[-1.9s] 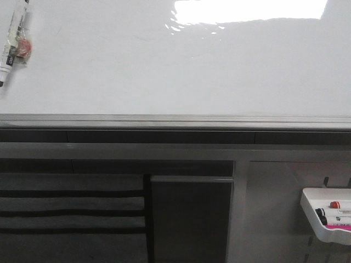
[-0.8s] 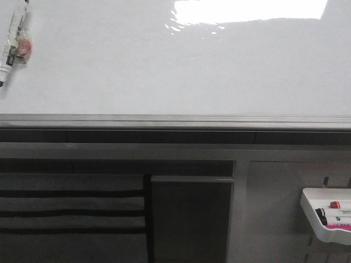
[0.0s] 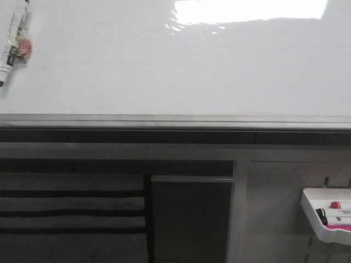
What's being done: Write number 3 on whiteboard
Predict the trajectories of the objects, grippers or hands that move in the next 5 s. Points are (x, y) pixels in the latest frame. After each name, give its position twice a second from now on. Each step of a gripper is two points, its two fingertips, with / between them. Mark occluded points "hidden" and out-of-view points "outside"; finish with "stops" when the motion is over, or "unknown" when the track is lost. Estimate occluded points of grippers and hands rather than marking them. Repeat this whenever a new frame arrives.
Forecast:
black marker with taped red magnet: (14, 41) (14, 41) (14, 41) (14, 41) (14, 41) (14, 41) (13, 40) (8, 35) (49, 31) (109, 20) (122, 18)
left gripper: outside outside outside outside outside outside (33, 68)/(31, 48) (15, 63)/(20, 41) (43, 60)/(39, 37) (94, 57)/(85, 30) (105, 57)/(95, 28)
right gripper: outside outside outside outside (315, 39)/(343, 44) (313, 39)/(342, 44) (314, 36)/(341, 39) (324, 19)/(348, 18) (308, 33)/(336, 37) (225, 21)/(253, 14) (165, 8)/(186, 2)

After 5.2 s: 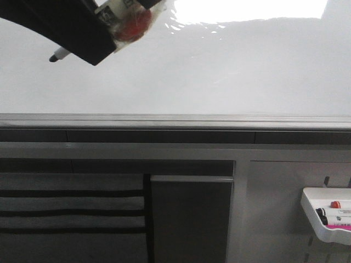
black marker with taped red magnet: (122, 18) (122, 18) (122, 18) (163, 16) (299, 37) (259, 35) (214, 31) (228, 50) (220, 79) (234, 57) (248, 30)
left gripper: (105, 57)/(95, 28) (104, 57)/(95, 29) (104, 58)/(95, 29) (86, 37)/(82, 10) (0, 26)/(1, 7) (0, 23)/(2, 4) (0, 23)/(2, 4) (0, 23)/(2, 4) (0, 23)/(2, 4) (0, 18)/(3, 2) (19, 19)/(21, 2)
right gripper: (145, 4)/(162, 0) (148, 7)/(160, 0) (151, 10)/(158, 0) (190, 9)/(196, 3) (320, 30)/(326, 18) (276, 26)/(285, 20) (224, 19)/(237, 22) (236, 39)/(249, 41) (227, 68)/(241, 70) (250, 49)/(260, 45) (275, 25)/(282, 14)

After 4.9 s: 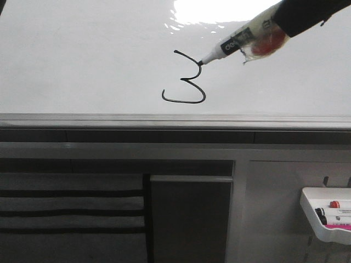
black marker with taped red magnet: (258, 33) (211, 18) (196, 15) (194, 16) (176, 16) (92, 21) (44, 44) (49, 46) stops
left gripper: (0, 14)/(3, 1) (96, 39)/(92, 5) (185, 65)/(173, 26) (179, 64)/(175, 34) (161, 61)/(159, 37) (86, 57)/(81, 37) (46, 78)/(49, 56) (61, 79)/(57, 53) outside outside outside
right gripper: (282, 28)/(290, 18) (247, 14)/(252, 2) (234, 9)/(240, 0) (233, 9)/(239, 0) (234, 9)/(241, 0) outside outside outside outside outside outside

